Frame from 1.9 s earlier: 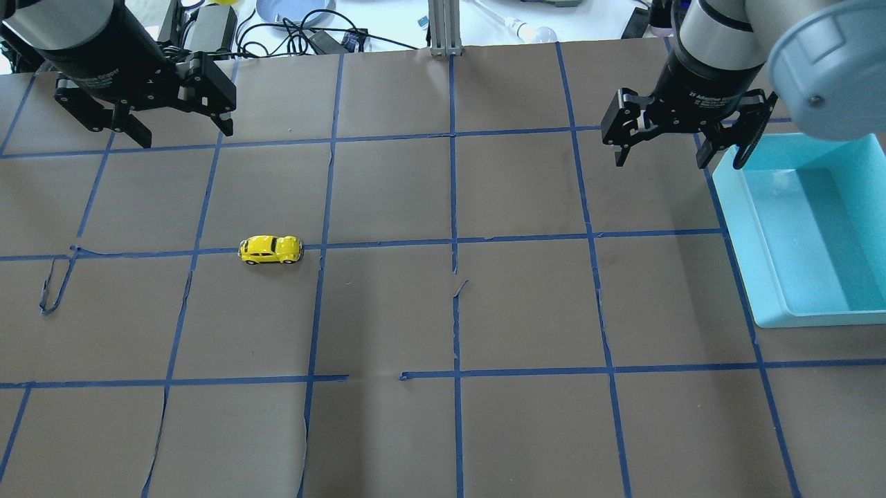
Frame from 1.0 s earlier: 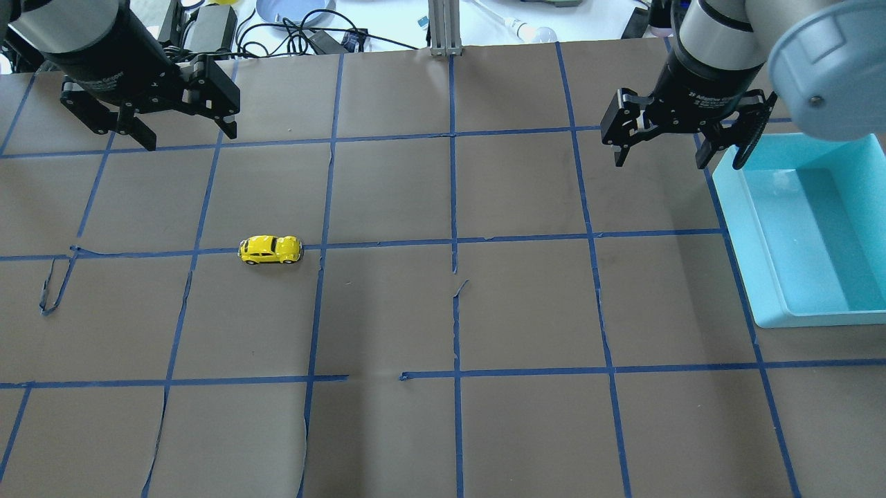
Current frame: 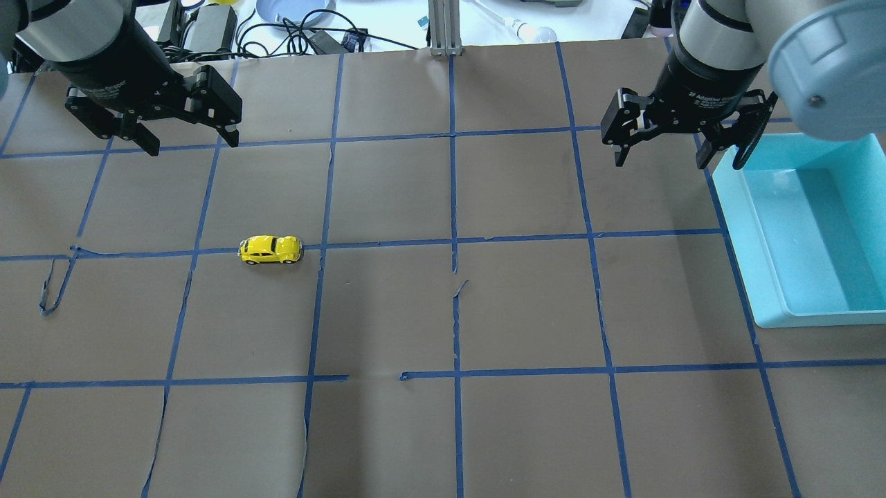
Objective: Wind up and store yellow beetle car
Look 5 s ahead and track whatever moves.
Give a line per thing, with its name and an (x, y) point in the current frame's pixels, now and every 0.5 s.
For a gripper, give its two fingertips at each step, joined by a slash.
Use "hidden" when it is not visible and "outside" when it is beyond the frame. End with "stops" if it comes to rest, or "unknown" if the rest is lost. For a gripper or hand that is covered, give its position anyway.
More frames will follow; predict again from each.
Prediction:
robot's left gripper: (163, 147)/(235, 138) (163, 146)/(236, 138) (164, 148)/(236, 139) (172, 150)/(239, 152) (207, 173)/(253, 198) (222, 179)/(245, 217) (243, 179)/(244, 223) (257, 200)/(249, 243) (264, 218)/(256, 260) stops

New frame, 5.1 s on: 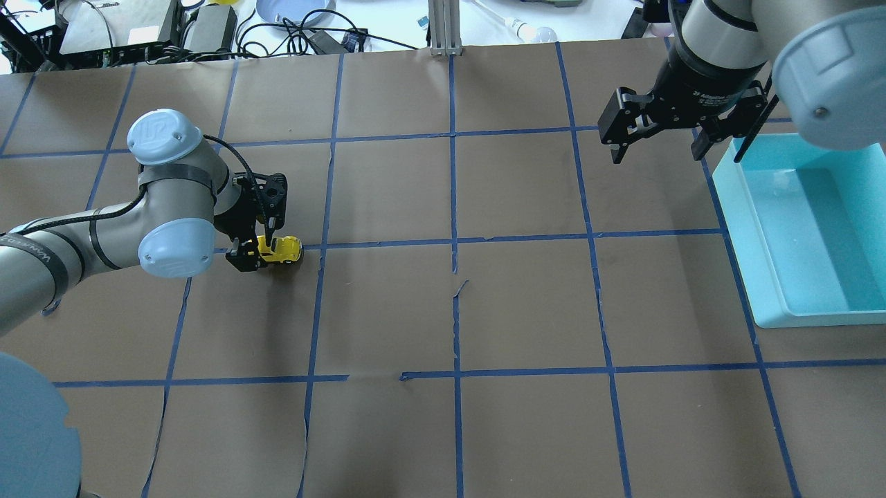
yellow toy beetle car: (271, 250) (271, 249) (270, 248) (260, 249) (239, 252) (216, 254) (192, 257) (219, 258) (334, 256) (449, 254) (551, 254)
robot's left gripper: (267, 221)/(263, 261) (270, 225)/(266, 263) (271, 231)/(269, 259) (265, 236)/(263, 256) (241, 239)/(238, 259) (210, 244)/(207, 264) (188, 247)/(183, 267) (177, 248)/(173, 268) (174, 236)/(168, 272) (177, 227)/(172, 270) (228, 206)/(231, 249)

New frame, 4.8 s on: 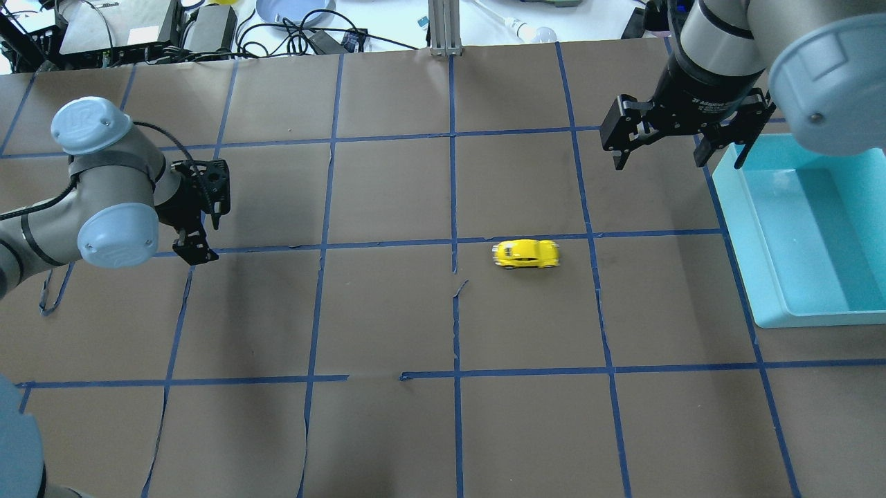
yellow toy beetle car: (526, 253) (601, 255) (675, 257) (691, 257) (691, 257) (691, 257) (691, 257) (691, 257) (689, 250) (662, 206) (707, 138)
robot's left gripper: (210, 213)/(210, 256) (254, 195)/(267, 238) (266, 178)/(305, 212) (240, 180)/(302, 193) (219, 182)/(289, 173) (202, 178)/(274, 166) (188, 178)/(261, 165) stops
robot's right gripper: (622, 163)/(696, 160) (621, 164)/(695, 161) (612, 169)/(679, 162) (622, 191)/(663, 155) (654, 238)/(666, 190) (684, 260)/(683, 214) (698, 269)/(690, 224) (696, 274)/(688, 232) (693, 260)/(689, 238) (668, 220)/(662, 198) (715, 148)/(707, 125)

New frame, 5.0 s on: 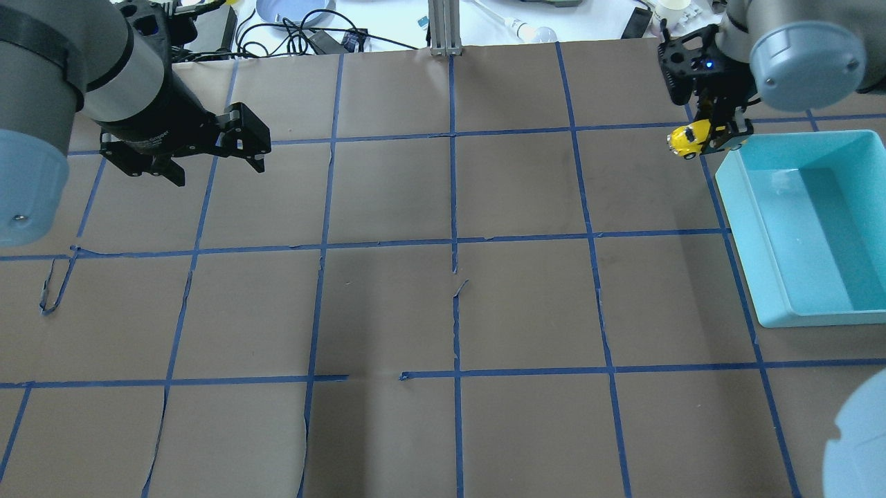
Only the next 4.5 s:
yellow toy beetle car: (702, 136) (794, 174) (829, 217) (812, 238) (809, 244) (807, 249) stops
robot's right gripper: (709, 150)/(701, 127) (818, 172)/(808, 150) (843, 229)/(834, 207) (824, 248)/(815, 226) (831, 230)/(820, 185) (833, 177)/(863, 133) (795, 142)/(861, 126) (709, 143)/(784, 149) (648, 156)/(722, 160) (637, 158)/(712, 163)

